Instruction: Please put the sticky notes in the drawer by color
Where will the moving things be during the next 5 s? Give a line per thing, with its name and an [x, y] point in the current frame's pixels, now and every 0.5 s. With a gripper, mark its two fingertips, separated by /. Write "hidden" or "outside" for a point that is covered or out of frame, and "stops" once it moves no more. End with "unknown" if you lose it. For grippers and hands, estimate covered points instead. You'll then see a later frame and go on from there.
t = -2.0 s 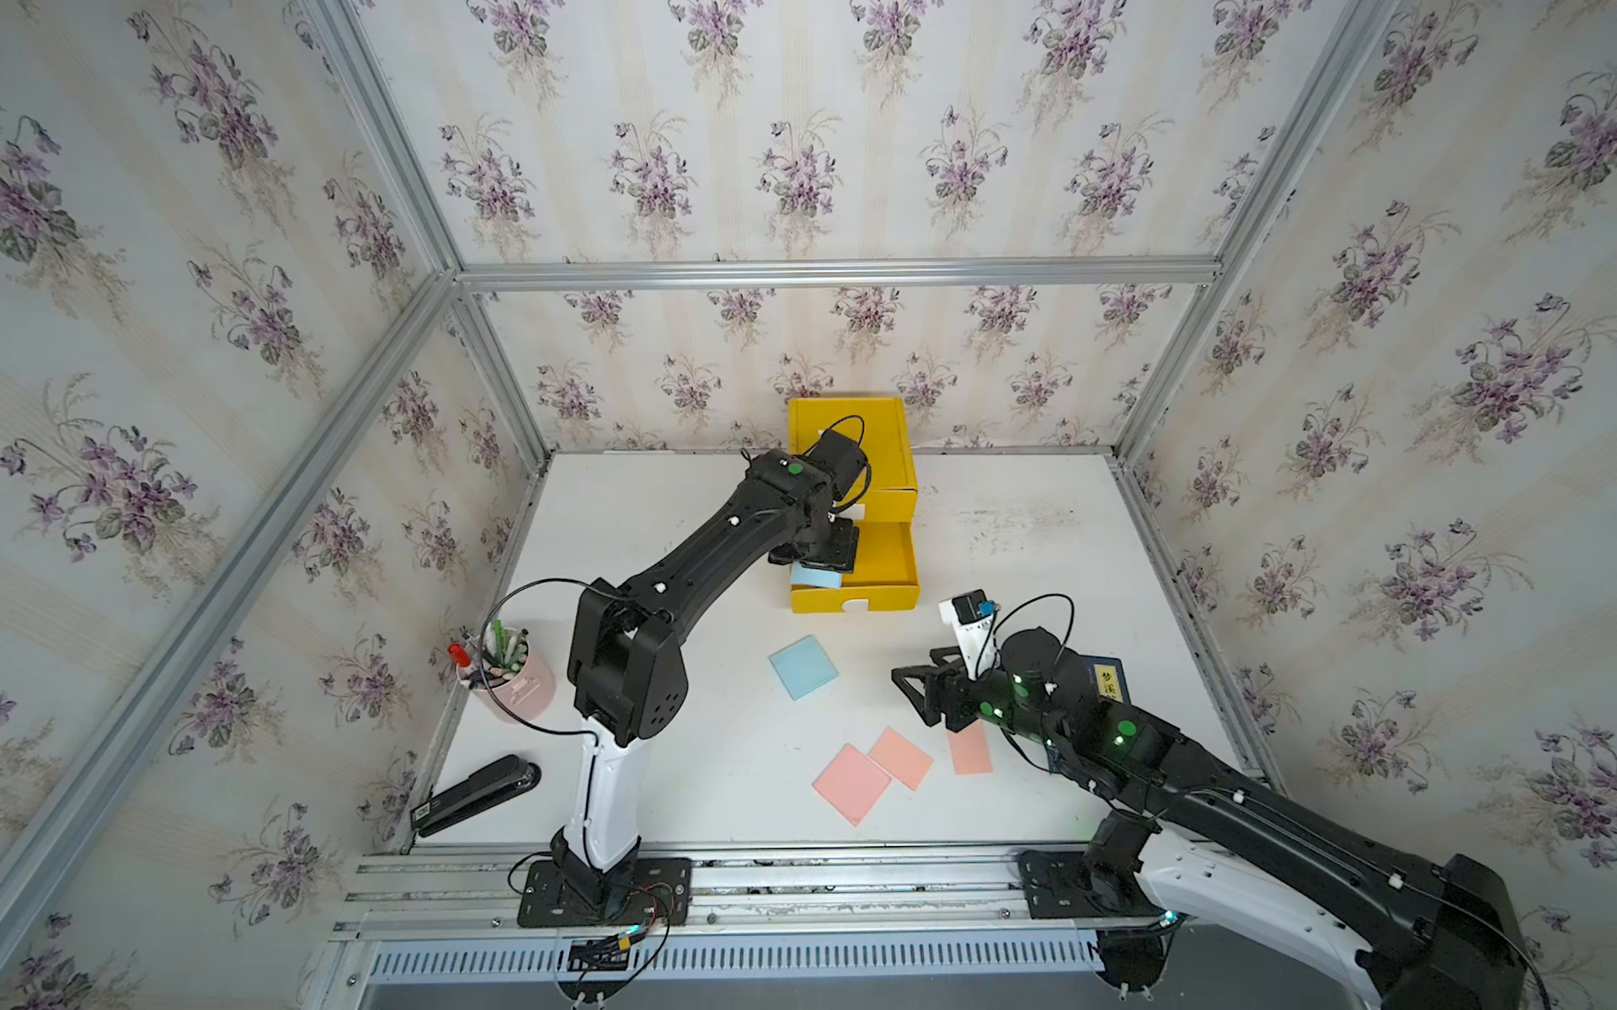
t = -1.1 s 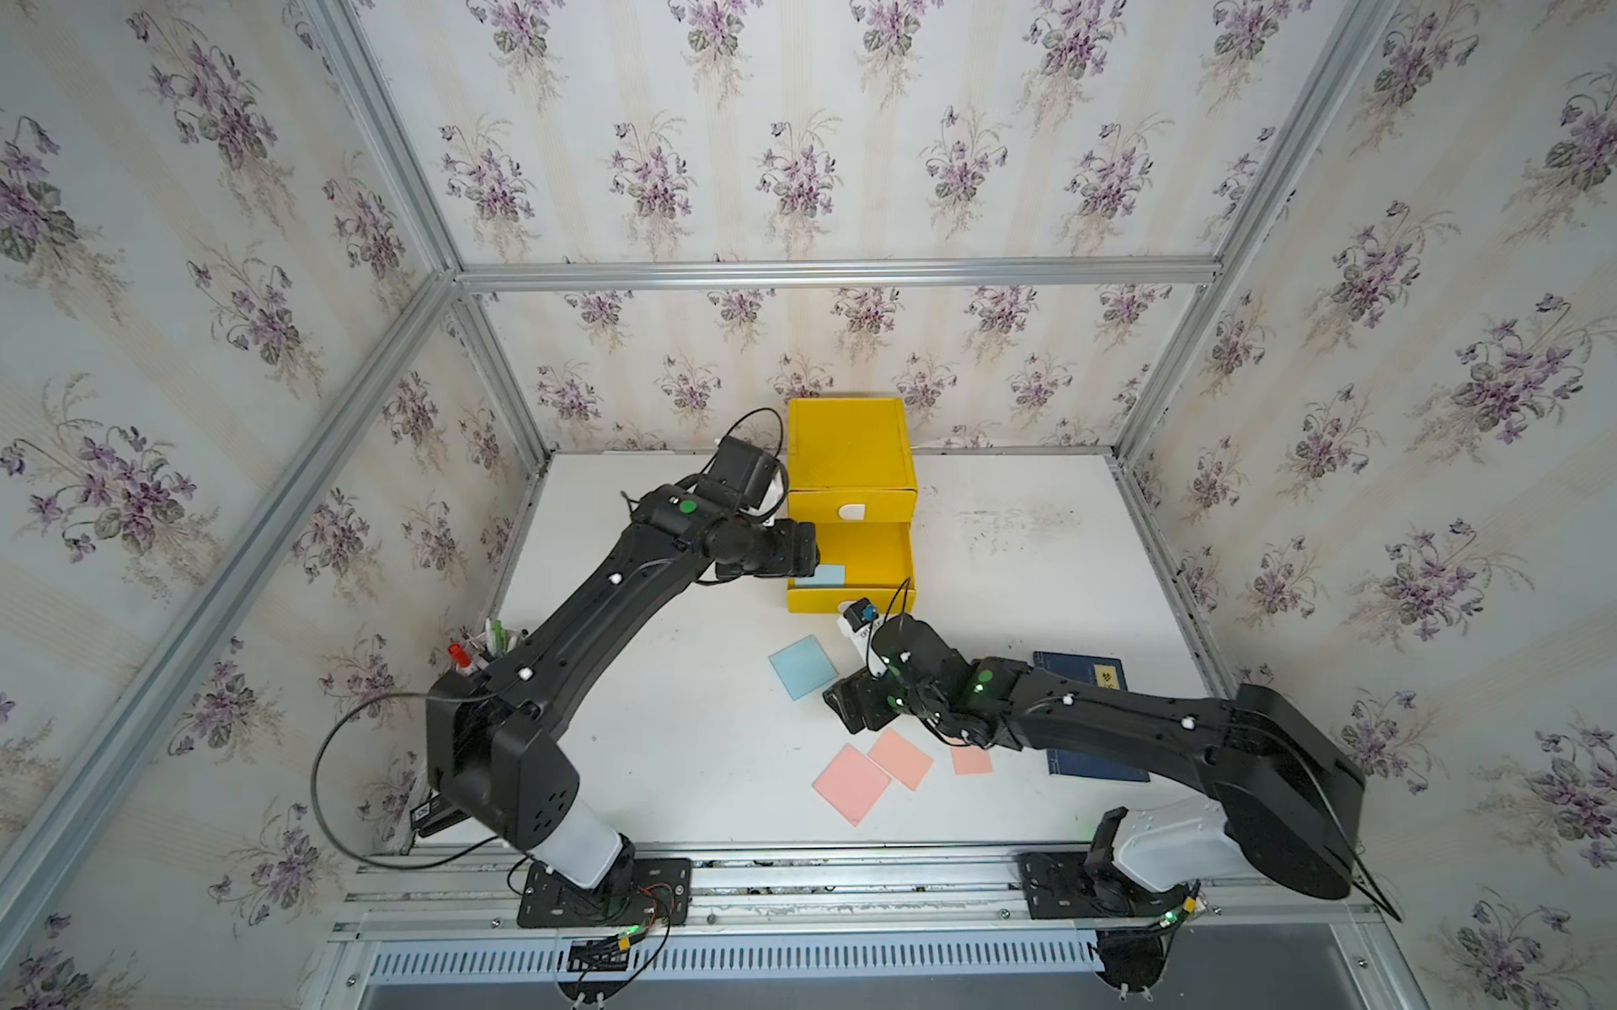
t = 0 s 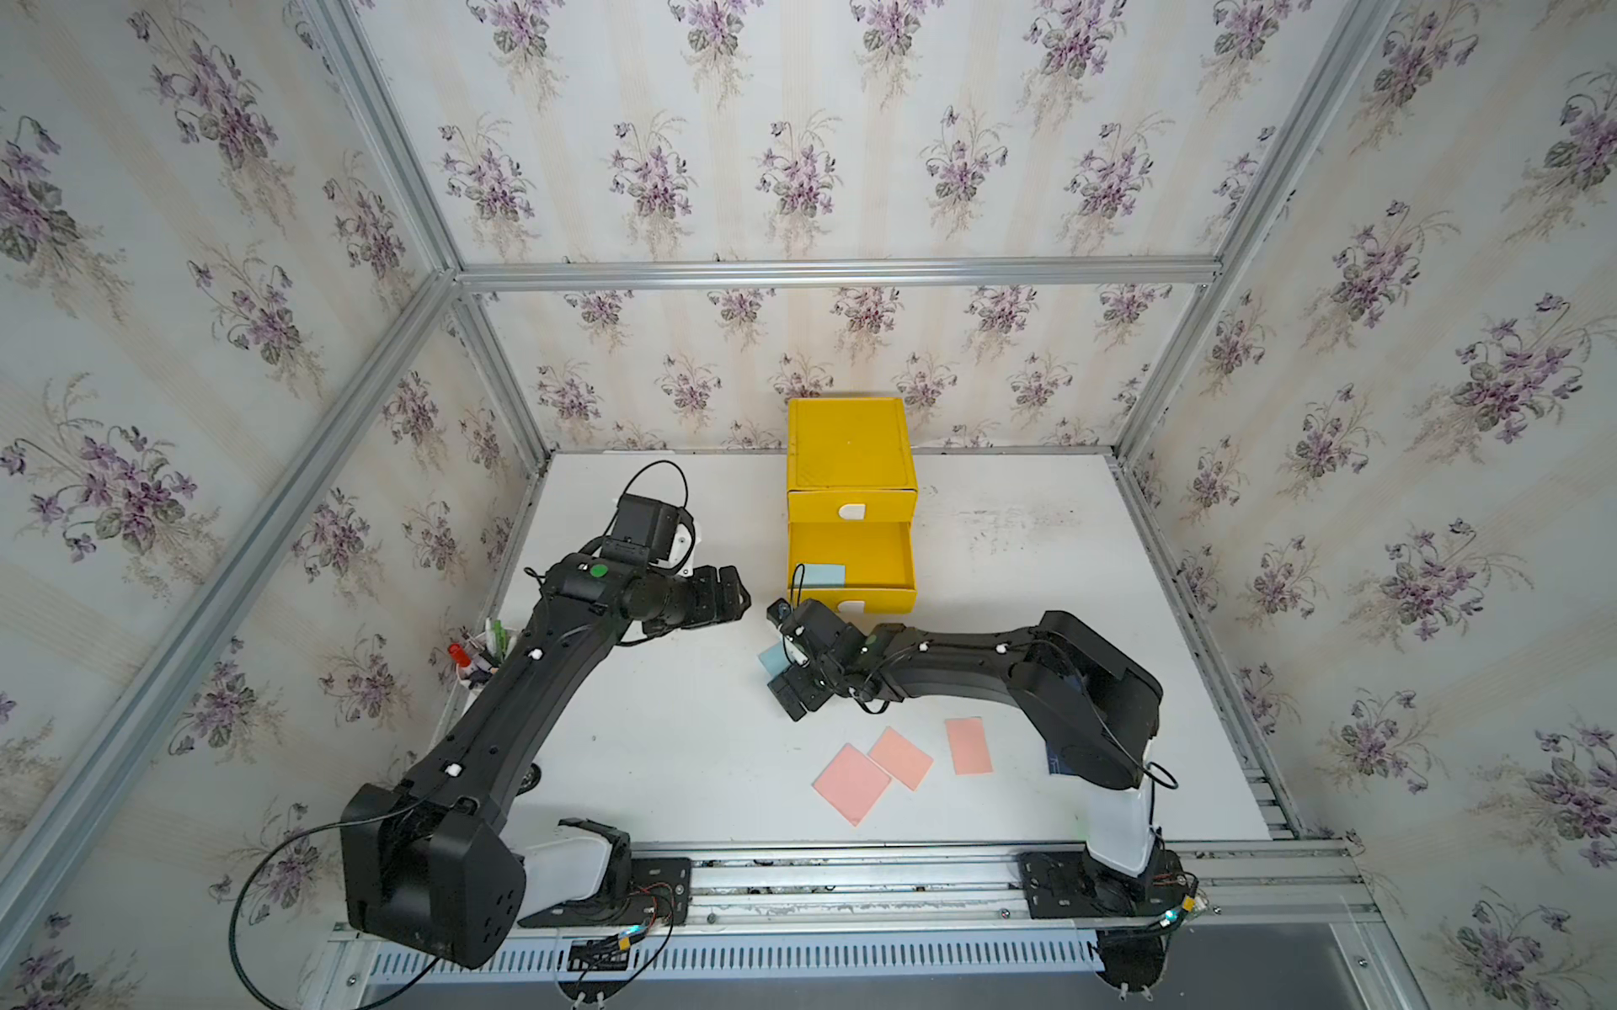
blue sticky note: [791, 662] [788, 662] [804, 640] [835, 574] [874, 535] hidden [865, 573] [856, 575] [854, 578] [865, 556] hidden
yellow drawer with white tab: [852, 566] [852, 566] [852, 566] [852, 566] [852, 566] [852, 566] [850, 566] [837, 568] [834, 568] [847, 548] [855, 527]
robot's left gripper: [695, 613]/[749, 601] [695, 614]/[749, 603] [703, 616]/[756, 604] [720, 603]/[771, 592] [740, 606]/[790, 596] [745, 602]/[794, 592] [758, 516]/[807, 507] [792, 453]/[826, 450] [797, 463]/[826, 459] stops
robot's right gripper: [778, 693]/[822, 653] [773, 683]/[806, 653] [782, 671]/[808, 649] [837, 577]/[870, 569] [851, 547]/[887, 547] [850, 553]/[900, 553] [855, 568]/[903, 563] [835, 608]/[872, 595] [832, 616]/[865, 599] [838, 605]/[876, 591] [858, 565]/[902, 549]

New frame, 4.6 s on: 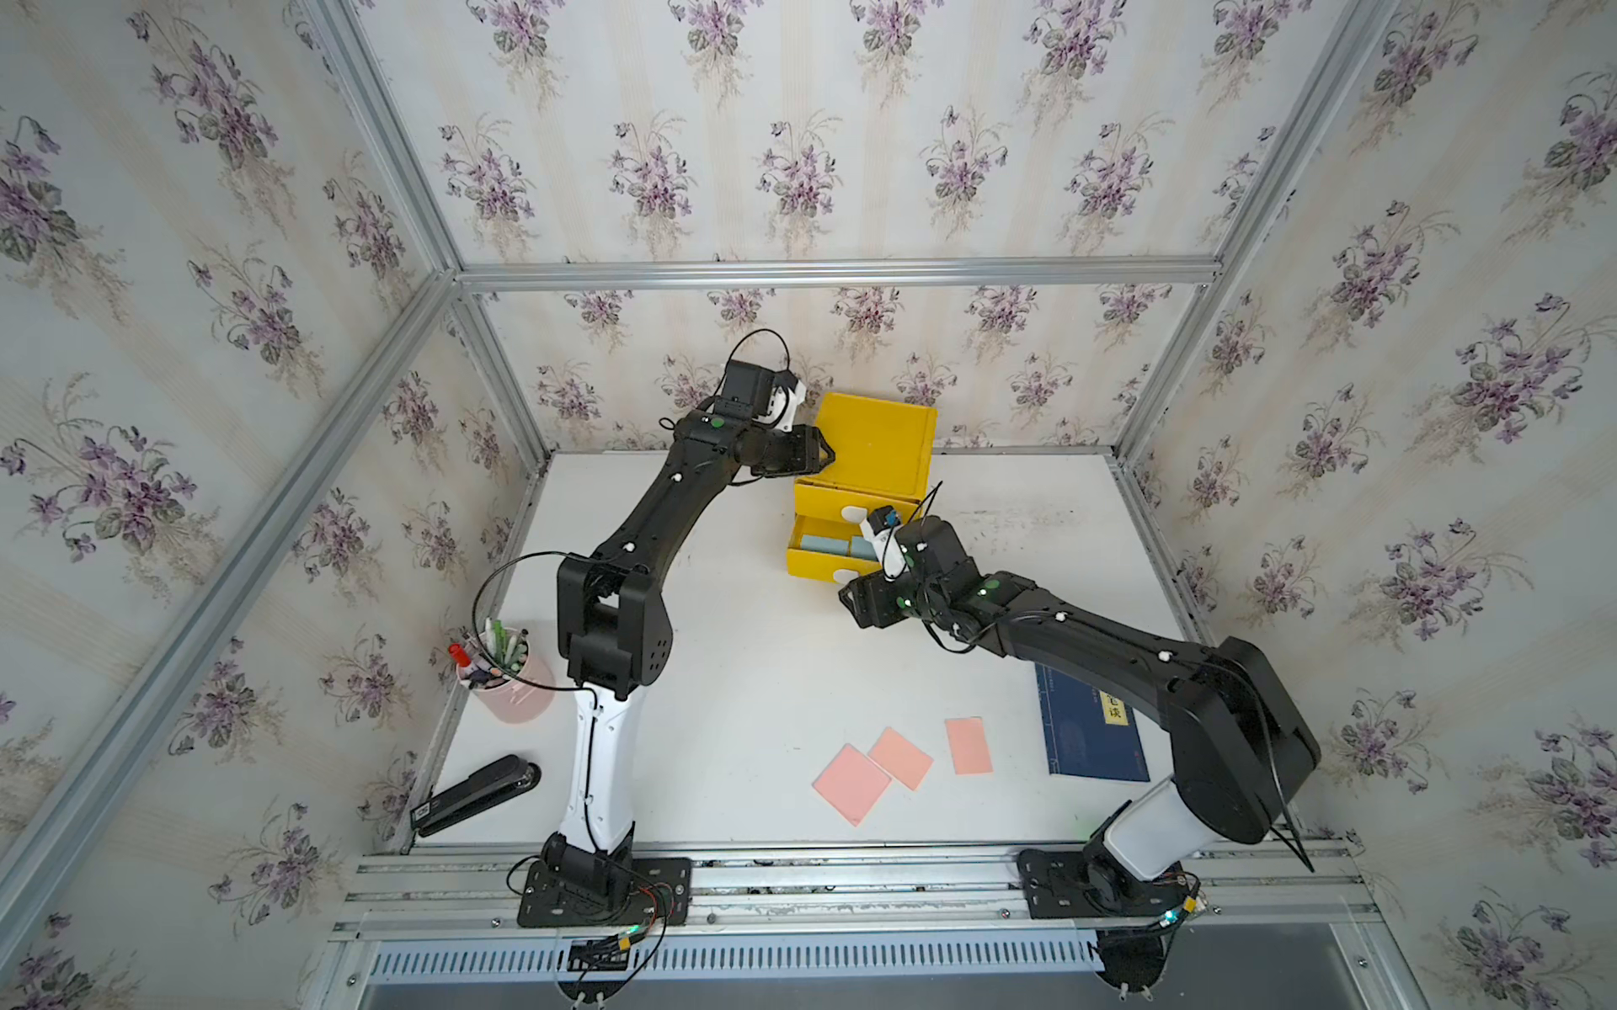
yellow drawer with white tab: hidden hidden [856, 532] [854, 537] [854, 540] [854, 540] [854, 540] [854, 540] [854, 540] [857, 578] [858, 603]
robot's left gripper: [807, 463]/[834, 460] [804, 471]/[829, 468] [798, 485]/[826, 481] [787, 497]/[823, 490] [781, 486]/[818, 479] stops
robot's right gripper: [842, 594]/[882, 579] [860, 559]/[904, 542] [871, 561]/[913, 540] [903, 509]/[944, 501] [897, 509]/[936, 503] [905, 516]/[949, 494] [865, 604]/[884, 559] [840, 609]/[852, 560] [846, 613]/[856, 565] [854, 655]/[864, 610] [850, 684]/[860, 639]

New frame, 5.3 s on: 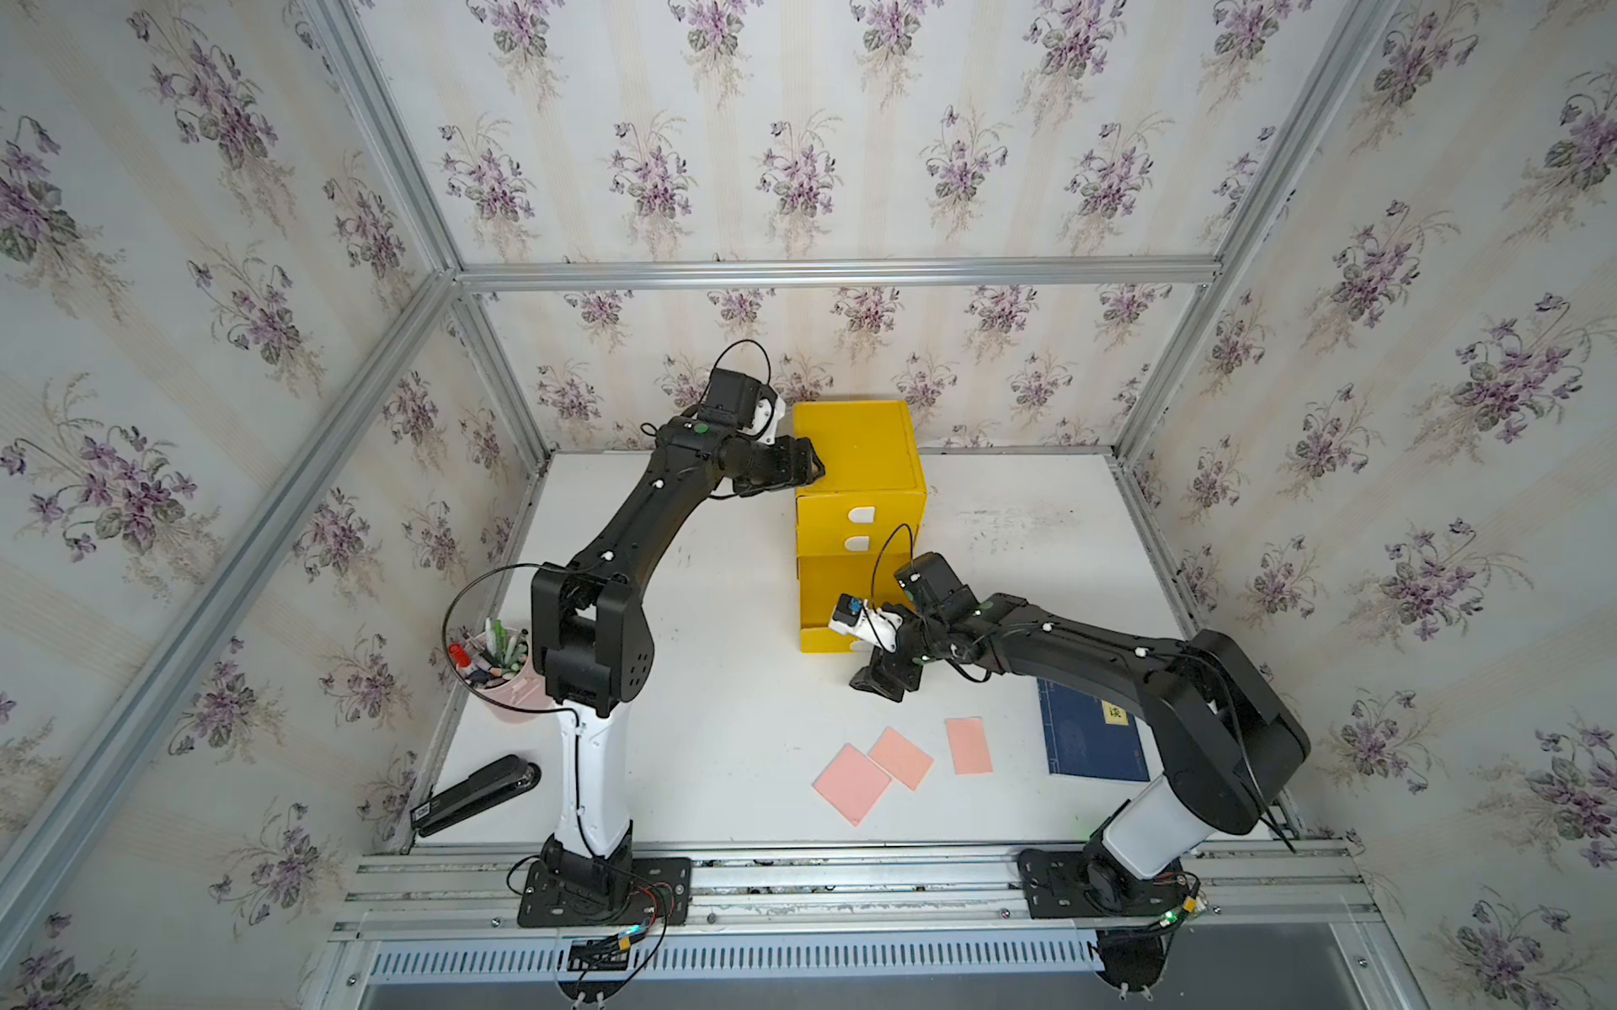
robot's left gripper: [780, 479]/[822, 470] [762, 474]/[817, 463] [759, 508]/[811, 495] [756, 586]/[804, 573] [763, 707]/[821, 718] [802, 741]/[858, 780] [821, 766]/[873, 810] [827, 782]/[871, 822] [809, 778]/[848, 807] [793, 686]/[835, 702] [802, 607]/[844, 619]
robot's right gripper: [853, 684]/[866, 637] [846, 682]/[861, 637] [842, 667]/[857, 630] [844, 667]/[857, 638] [888, 643]/[919, 620] [931, 666]/[971, 655] [942, 667]/[983, 658] [952, 659]/[993, 651] [950, 661]/[990, 653] [946, 666]/[985, 657] [943, 673]/[981, 664]

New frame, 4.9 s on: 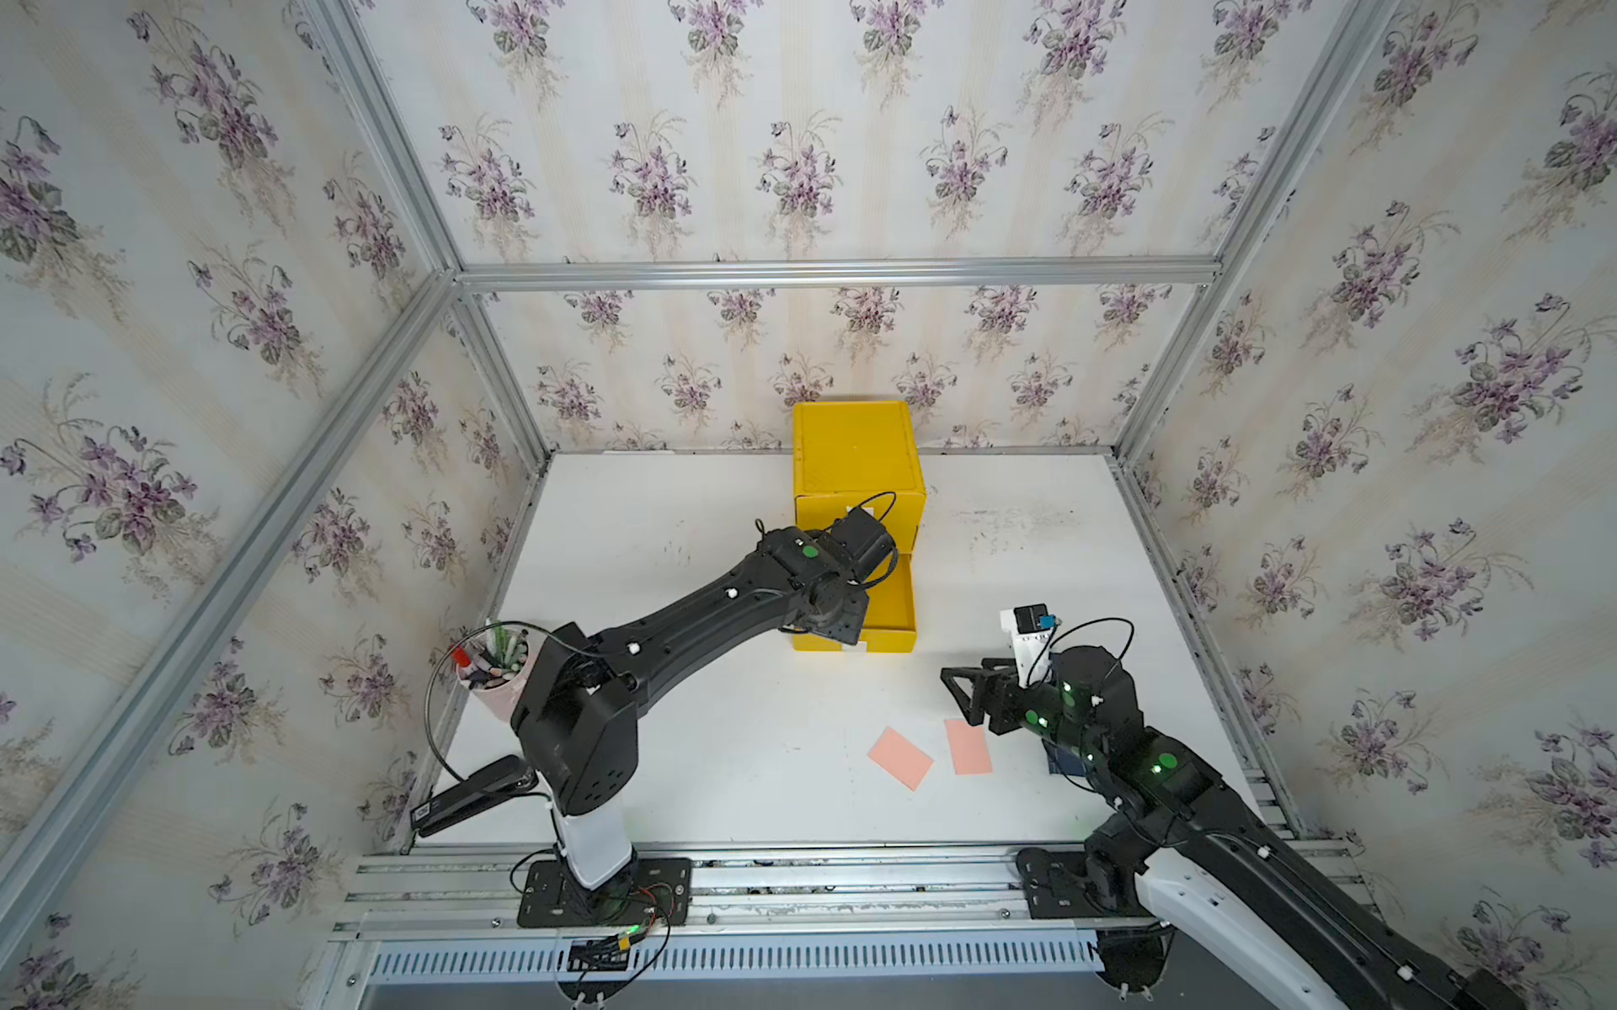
robot's left gripper: [804, 610]/[846, 622] [805, 605]/[848, 618] [798, 605]/[844, 617] [799, 600]/[855, 614] [796, 635]/[855, 643] [799, 648]/[856, 656] [800, 647]/[856, 656] [793, 646]/[849, 653] [792, 646]/[847, 651] [785, 652]/[837, 652] [779, 659]/[831, 659]
robot's right gripper: [943, 672]/[982, 663] [941, 676]/[979, 667] [941, 678]/[979, 670] [937, 681]/[975, 675] [938, 723]/[986, 721] [945, 746]/[991, 743] [954, 752]/[991, 747] [950, 750]/[978, 745] [927, 673]/[953, 666] [892, 616]/[911, 598] [880, 594]/[891, 570]

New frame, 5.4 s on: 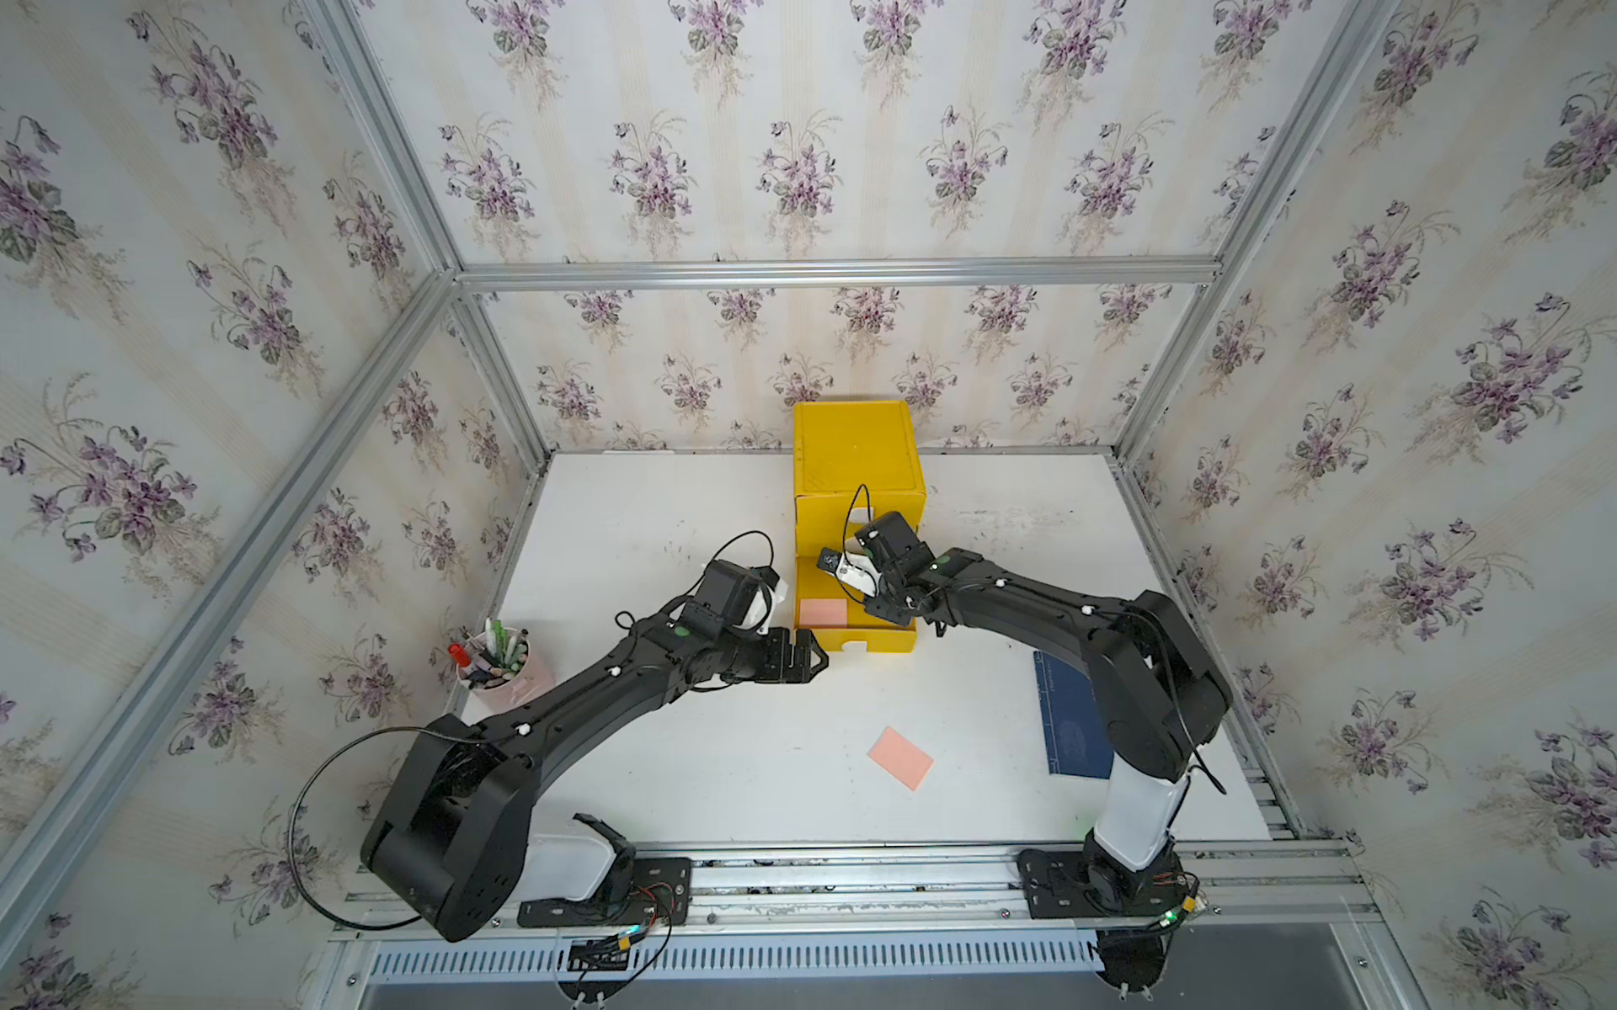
robot's left gripper: [775, 664]/[826, 662] [775, 663]/[826, 661] [775, 662]/[826, 660] [775, 659]/[826, 657] [774, 661]/[825, 660] [772, 664]/[823, 662] [758, 670]/[809, 667] [757, 677]/[808, 673] stops
robot's right gripper: [877, 594]/[886, 570] [873, 593]/[879, 568] [874, 592]/[882, 555] [870, 567]/[890, 530] [896, 701]/[937, 675] [894, 767]/[938, 746] [887, 772]/[927, 744] [884, 789]/[918, 759] [888, 791]/[920, 763] [884, 786]/[918, 760] [879, 765]/[899, 749]

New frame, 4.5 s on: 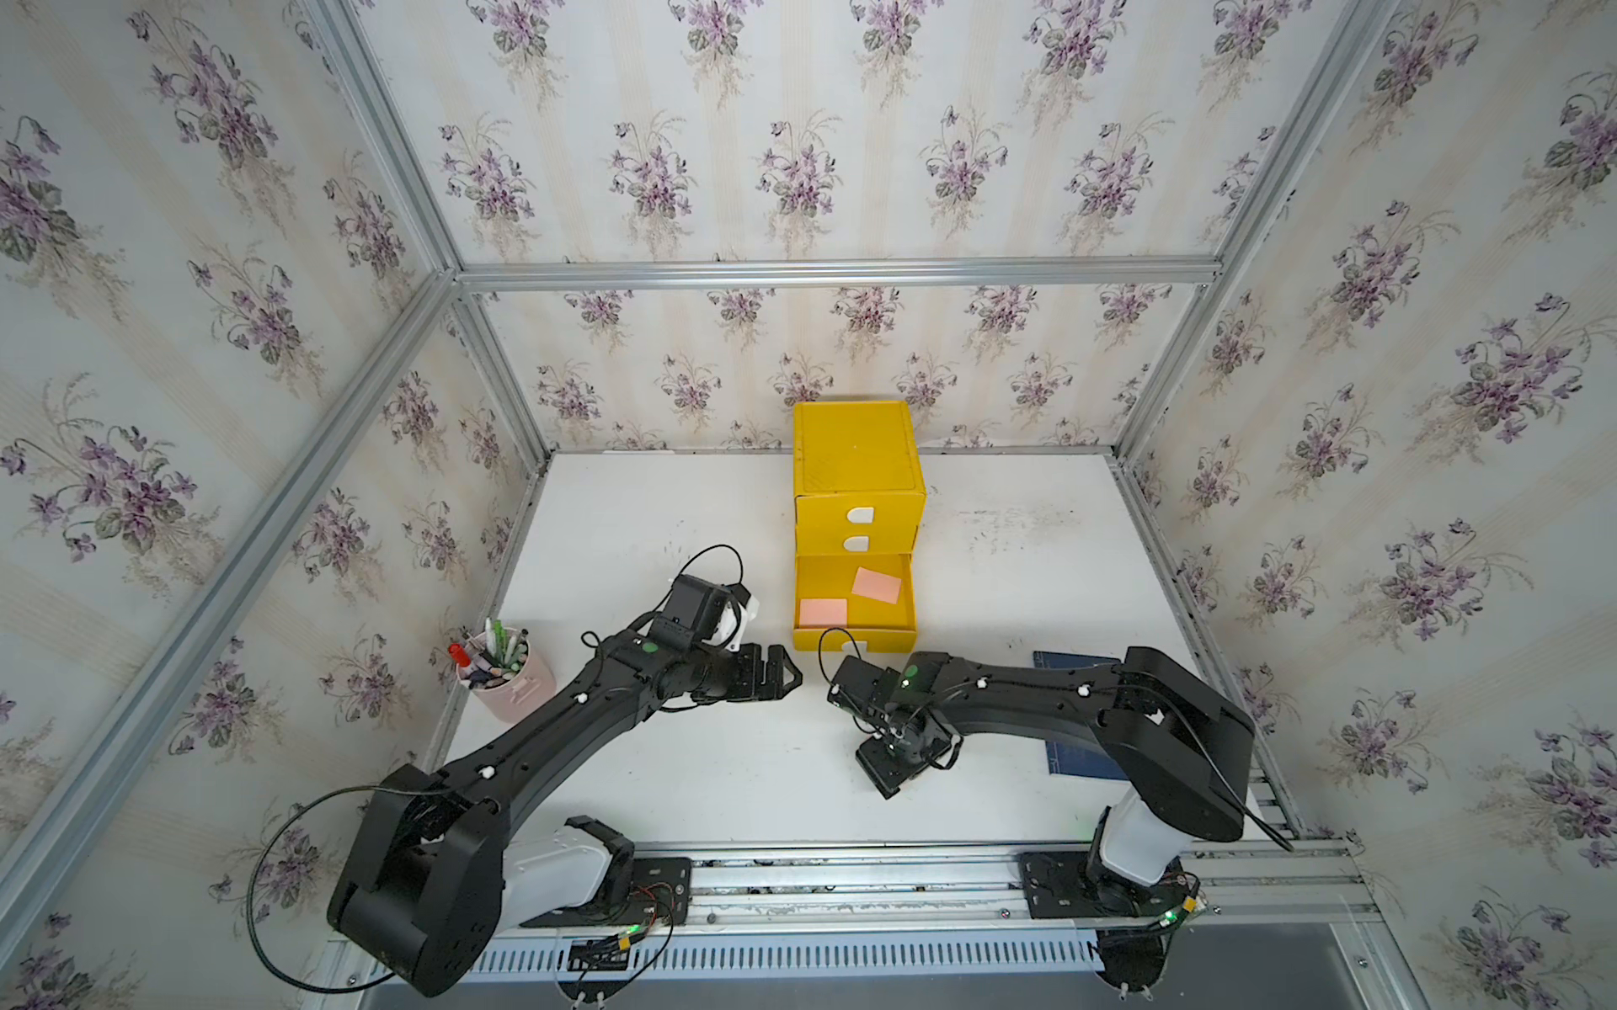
pink sticky note: [824, 611] [824, 611] [824, 611] [824, 611] [824, 611] [824, 611] [824, 611] [824, 611] [824, 611] [824, 598] [824, 573]
yellow drawer with white tab: [854, 603] [854, 603] [854, 603] [854, 603] [854, 603] [854, 603] [854, 603] [854, 603] [854, 603] [855, 591] [856, 557]
robot's left gripper: [748, 684]/[800, 679] [748, 686]/[800, 681] [745, 661]/[796, 654] [747, 666]/[797, 658] [751, 667]/[800, 659] [754, 664]/[803, 656] [756, 665]/[804, 657] [758, 653]/[806, 645] [772, 497]/[813, 489] [788, 484]/[817, 479] [791, 486]/[821, 481]
robot's right gripper: [884, 786]/[918, 760] [879, 765]/[899, 749] [867, 661]/[883, 639] [886, 618]/[895, 592] [888, 613]/[893, 582] [889, 618]/[891, 586] [894, 621]/[896, 585] [893, 605]/[897, 566] [862, 682]/[878, 651] [832, 660]/[851, 632] [827, 614]/[845, 585]

